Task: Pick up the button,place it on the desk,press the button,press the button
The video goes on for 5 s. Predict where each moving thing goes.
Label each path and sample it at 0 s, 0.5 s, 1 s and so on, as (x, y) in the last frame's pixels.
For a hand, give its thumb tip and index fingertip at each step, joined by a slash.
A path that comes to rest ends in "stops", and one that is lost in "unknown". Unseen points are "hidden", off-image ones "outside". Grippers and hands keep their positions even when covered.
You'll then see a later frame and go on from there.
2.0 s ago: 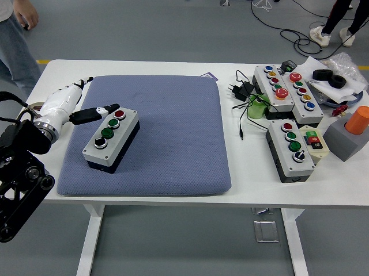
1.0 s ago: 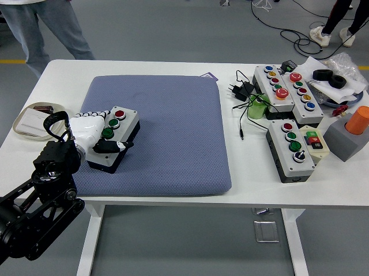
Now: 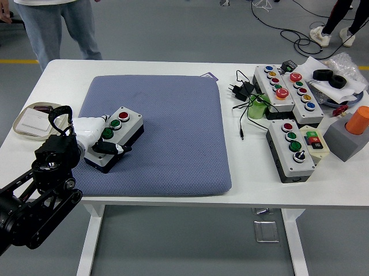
grey push-button control box: (112, 139) (112, 141) (119, 137) (142, 134) (150, 144) (150, 146) (148, 149) stops
white and black robot hand: (131, 149)/(108, 117) (118, 153)/(109, 120) (124, 148)/(117, 115) (144, 147)/(146, 111) (149, 157)/(160, 122) (148, 159)/(161, 126) (145, 161)/(160, 128) (141, 162)/(162, 130) (146, 161)/(160, 124) (154, 156)/(164, 114) (156, 153)/(170, 109)

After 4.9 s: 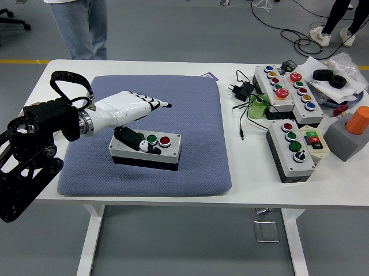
white and black robot hand: (160, 152)/(171, 106) (141, 155)/(163, 121) (136, 146)/(156, 127) (136, 148)/(155, 133) (134, 151)/(152, 138) (135, 153)/(153, 138) (139, 148)/(157, 133) (146, 153)/(164, 138) (147, 155)/(165, 140) (146, 153)/(162, 135) (139, 128)/(143, 98)

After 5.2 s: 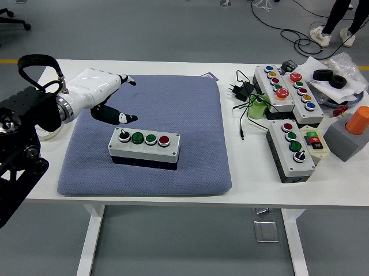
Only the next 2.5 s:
white and black robot hand: (137, 118)/(135, 84) (118, 63)/(105, 47) (81, 53)/(82, 55) (64, 57)/(77, 61) (62, 59)/(74, 63) (61, 60)/(73, 64)

